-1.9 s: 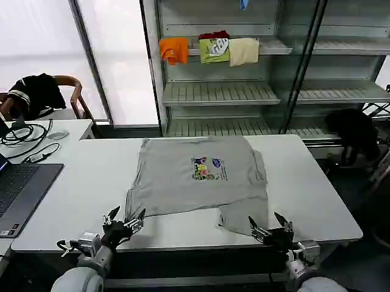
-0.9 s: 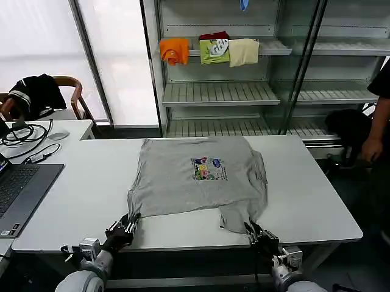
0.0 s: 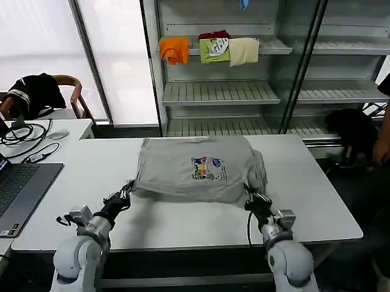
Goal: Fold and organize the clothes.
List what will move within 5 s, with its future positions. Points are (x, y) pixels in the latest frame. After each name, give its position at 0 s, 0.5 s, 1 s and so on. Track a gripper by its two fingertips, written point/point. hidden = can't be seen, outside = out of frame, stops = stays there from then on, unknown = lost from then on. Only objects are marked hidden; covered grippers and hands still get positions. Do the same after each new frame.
gray shirt: (200, 169) (199, 162) (199, 162) (199, 162) (199, 162) (199, 162) (199, 162) (199, 163) (199, 173) (196, 191) (193, 197)
robot's left gripper: (133, 182)/(133, 181) (133, 172)/(134, 172) (136, 168)/(136, 168) (128, 163)/(146, 163) (127, 171)/(146, 172) (127, 178)/(146, 179) (139, 181)/(139, 181) (139, 183)/(139, 183) (131, 193)/(131, 193) (117, 213)/(118, 213) (98, 224)/(121, 224)
robot's right gripper: (241, 172)/(241, 172) (234, 147)/(234, 147) (238, 142)/(239, 142) (231, 135)/(251, 134) (242, 153)/(262, 150) (250, 171)/(268, 169) (258, 177)/(258, 177) (258, 178)/(258, 178) (259, 188)/(259, 188) (259, 209)/(259, 209) (252, 210)/(275, 209)

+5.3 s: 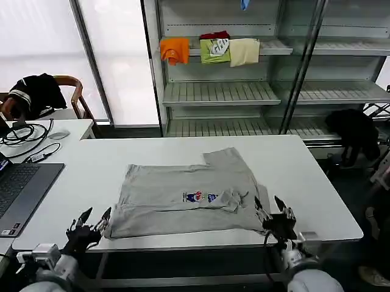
gray shirt: (191, 198) (191, 198) (191, 198) (191, 198) (189, 197) (187, 198) (185, 200) (185, 203) (187, 208) stops
robot's left gripper: (90, 209)/(114, 208) (107, 170)/(128, 169) (118, 162)/(136, 163) (132, 166)/(135, 166) (135, 168)/(135, 168) (134, 156)/(134, 156) (129, 160)/(129, 160) (128, 174)/(128, 174) (120, 185)/(136, 184) (114, 196)/(133, 196) (120, 206)/(120, 206)
robot's right gripper: (249, 188)/(273, 187) (234, 153)/(253, 152) (228, 150)/(244, 149) (231, 151)/(231, 151) (230, 151)/(230, 151) (228, 142)/(228, 142) (231, 156)/(231, 156) (248, 177)/(248, 177) (241, 193)/(261, 190) (254, 184)/(276, 182) (257, 168)/(280, 166)

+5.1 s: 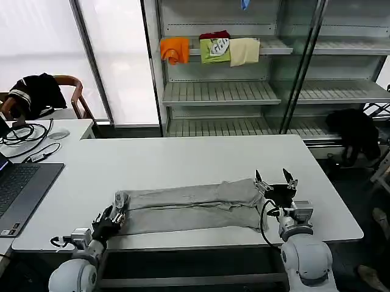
gray shirt: (188, 209) (177, 208) (139, 205) (116, 202) (134, 204) (148, 205) stops
robot's left gripper: (120, 206)/(121, 206) (120, 204)/(120, 204) (60, 188)/(60, 188) (87, 172)/(87, 172) (155, 183)/(156, 183) (168, 189)/(188, 193) (178, 191)/(199, 195) (117, 187)/(137, 187) (104, 194)/(124, 193) (121, 201)/(121, 201) (126, 200)/(126, 200)
robot's right gripper: (257, 168)/(280, 166) (259, 166)/(282, 165) (258, 168)/(280, 167) (255, 174)/(277, 173) (254, 178)/(276, 177) (250, 180)/(271, 178) (249, 181)/(270, 179) (246, 180)/(266, 178) (248, 182)/(268, 180) stops

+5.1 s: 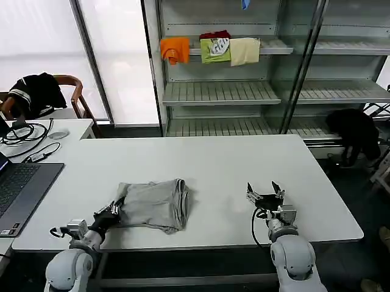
gray shirt: (151, 204) (94, 189) (51, 179) (92, 196) (142, 194) (154, 194) (161, 193) stops
robot's left gripper: (123, 198)/(124, 198) (73, 176)/(73, 176) (41, 145)/(42, 145) (124, 189)/(125, 189) (166, 178)/(186, 184) (183, 166)/(203, 168) (149, 162)/(170, 162) (131, 166)/(151, 164) (125, 170)/(145, 167) (124, 173)/(144, 171) (122, 177)/(142, 174)
robot's right gripper: (248, 181)/(269, 179) (244, 179)/(264, 177) (243, 181)/(263, 179) (252, 186)/(272, 184) (248, 186)/(268, 184) (227, 183)/(246, 181) (186, 187)/(199, 187) (184, 192)/(184, 192) (200, 184)/(200, 184) (191, 187)/(195, 188) (188, 193)/(188, 193)

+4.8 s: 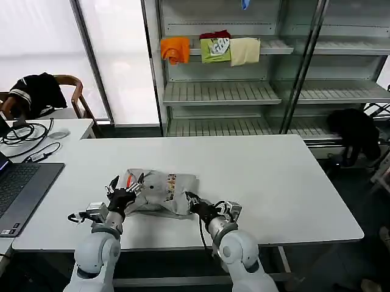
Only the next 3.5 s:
gray shirt: (159, 193) (159, 193) (159, 193) (165, 194) (198, 195) (204, 195) stops
robot's left gripper: (122, 175)/(142, 173) (121, 179)/(142, 176) (122, 182)/(143, 179) (121, 185)/(141, 182) (123, 184)/(143, 182) (122, 184)/(142, 182) (121, 181)/(142, 179) (120, 178)/(141, 176)
robot's right gripper: (187, 192)/(187, 192) (182, 194)/(200, 195) (187, 195)/(187, 195) (194, 194)/(194, 194) (221, 198)/(237, 198) (240, 190)/(261, 187) (267, 180)/(290, 176) (276, 172)/(300, 167)

